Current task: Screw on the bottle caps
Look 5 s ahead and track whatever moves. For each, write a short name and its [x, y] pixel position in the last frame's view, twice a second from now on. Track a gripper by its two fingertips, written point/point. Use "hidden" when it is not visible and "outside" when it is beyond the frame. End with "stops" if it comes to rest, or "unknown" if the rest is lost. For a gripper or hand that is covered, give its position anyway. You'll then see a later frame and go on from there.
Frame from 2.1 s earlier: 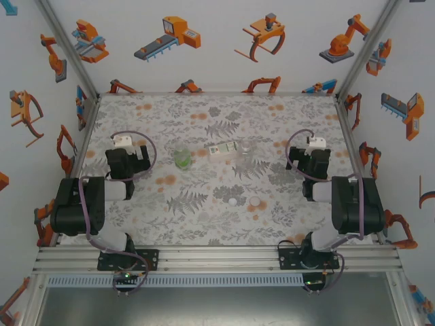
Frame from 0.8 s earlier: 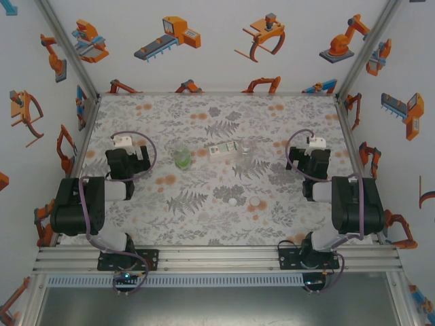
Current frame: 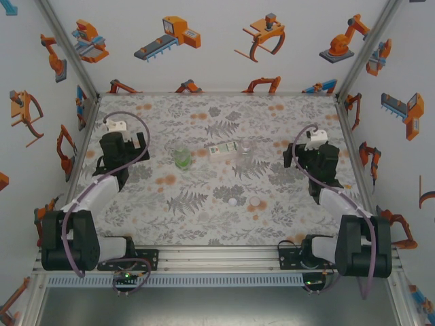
clear plastic bottle: [245, 154] [245, 154] [245, 154] [245, 153] [249, 150] [254, 146] [258, 142] [252, 141] [248, 139] stops
robot's left gripper: [119, 143]/[143, 139] [121, 139]/[145, 137] [120, 148]/[144, 146] [122, 148]/[146, 146] [122, 147]/[146, 145] [153, 139]/[174, 143] [198, 134]/[210, 150] [231, 137]/[236, 160] [250, 134]/[253, 157] [251, 136]/[253, 152] [250, 138]/[252, 154]
robot's right gripper: [287, 144]/[307, 142] [257, 156]/[271, 146] [235, 152]/[247, 139] [232, 148]/[243, 138] [235, 145]/[245, 137] [241, 140]/[251, 132] [244, 134]/[252, 124] [241, 132]/[245, 119] [237, 134]/[239, 120] [237, 133]/[239, 119] [244, 132]/[248, 112]

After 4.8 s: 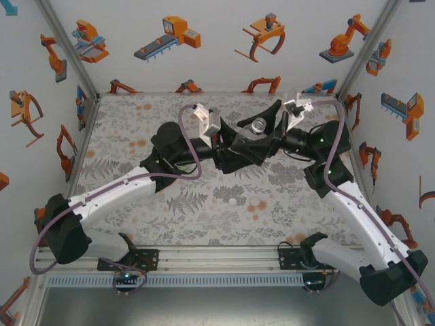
clear plastic bottle: [247, 139] [248, 141] [249, 141] [249, 143] [250, 141] [246, 139] [223, 138] [200, 137] [186, 145] [174, 155] [173, 154]
robot's left gripper: [251, 137]/[252, 153] [250, 138]/[251, 156] [255, 139]/[255, 158] [257, 138]/[257, 159] [259, 134]/[258, 158] [260, 139]/[259, 156] [250, 138]/[252, 154] [205, 133]/[217, 145] [168, 148]/[182, 157] [171, 153]/[184, 163] [169, 154]/[183, 164]
robot's right gripper: [240, 134]/[243, 114] [244, 130]/[248, 113] [243, 131]/[247, 114] [243, 132]/[246, 114] [248, 126]/[253, 108] [249, 125]/[254, 107] [252, 132]/[262, 109] [252, 135]/[264, 122] [247, 155]/[260, 153] [232, 179]/[244, 177] [224, 185]/[235, 183]

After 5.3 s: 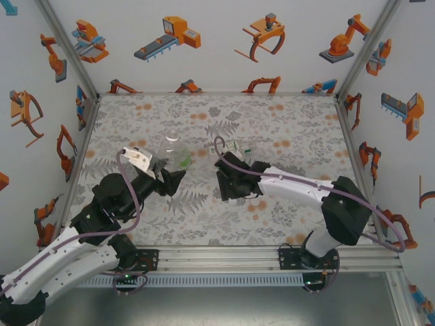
clear plastic bottle: [172, 154] [166, 152] [164, 150] stops
robot's right gripper: [221, 186]/[233, 184] [223, 189]/[234, 187] [222, 191]/[232, 189] [223, 192]/[234, 190] [223, 192]/[233, 191] [223, 194]/[234, 192] [220, 189]/[230, 187] [221, 192]/[231, 190] [222, 192]/[227, 191] [222, 184]/[228, 185] [223, 183]/[234, 184]

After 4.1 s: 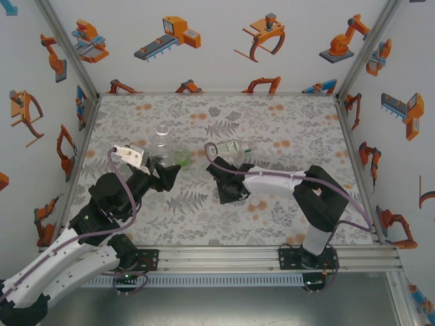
clear plastic bottle: [162, 148] [162, 149] [162, 149] [162, 149] [169, 151] [177, 153] [194, 165] [210, 177] [218, 188] [215, 189] [214, 191]
white and blue bottle cap: [232, 200] [231, 199] [230, 197] [230, 196] [232, 194] [234, 192] [242, 178] [249, 171] [247, 183] [241, 186] [237, 189]
robot's left gripper: [160, 150]/[175, 156] [162, 149]/[176, 156] [161, 149]/[175, 156] [160, 151]/[175, 157] [161, 152]/[175, 158] [174, 153]/[188, 161] [197, 164]/[205, 179] [209, 174]/[212, 190] [214, 183]/[214, 200] stops
robot's right gripper: [220, 192]/[224, 191] [224, 183]/[232, 184] [221, 183]/[232, 183] [222, 187]/[231, 184] [222, 187]/[229, 185] [226, 183]/[233, 181] [242, 156]/[249, 155] [246, 164]/[250, 157] [245, 183]/[246, 173] [239, 186]/[239, 175] [236, 188]/[236, 177]

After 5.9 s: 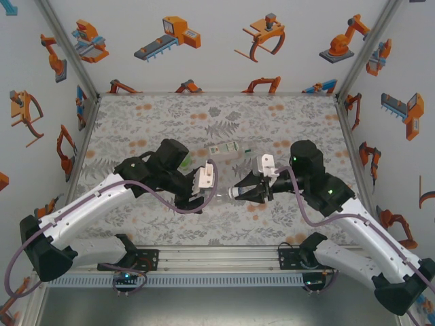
clear plastic bottle: [213, 193] [209, 191] [206, 189] [208, 188] [211, 186] [214, 184] [216, 186] [217, 187] [217, 189] [214, 187] [212, 184]
white and blue bottle cap: [235, 192] [231, 188] [226, 185] [228, 183] [231, 181] [234, 178] [237, 180] [237, 184] [237, 186] [234, 182] [230, 177]
robot's left gripper: [212, 191]/[211, 208] [210, 188]/[209, 205] [204, 187]/[205, 203] [207, 186]/[208, 201] [215, 180]/[216, 196] [215, 180]/[216, 197] [217, 184]/[217, 200] [218, 188]/[217, 205] [218, 189]/[216, 205] [217, 189]/[216, 205] [212, 179]/[214, 196]
robot's right gripper: [234, 193]/[233, 183] [229, 182]/[230, 174] [225, 168]/[229, 171] [232, 169]/[235, 175] [230, 161]/[239, 172] [240, 155]/[252, 156] [242, 185]/[246, 163] [237, 189]/[236, 169] [236, 187]/[236, 174] [234, 182]/[234, 172] [231, 158]/[235, 160]

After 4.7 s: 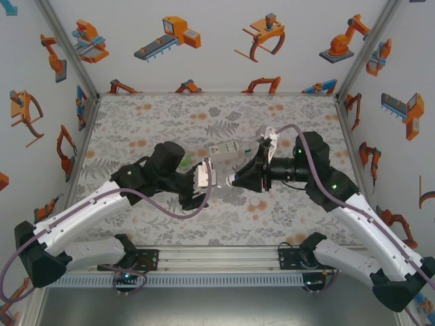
robot's right gripper: [232, 171]/[234, 164] [231, 160]/[235, 164] [231, 160]/[238, 167] [232, 157]/[244, 162] [236, 166]/[245, 155] [237, 178]/[240, 157] [234, 178]/[235, 157] [235, 187]/[234, 165] [231, 187]/[230, 171] stops

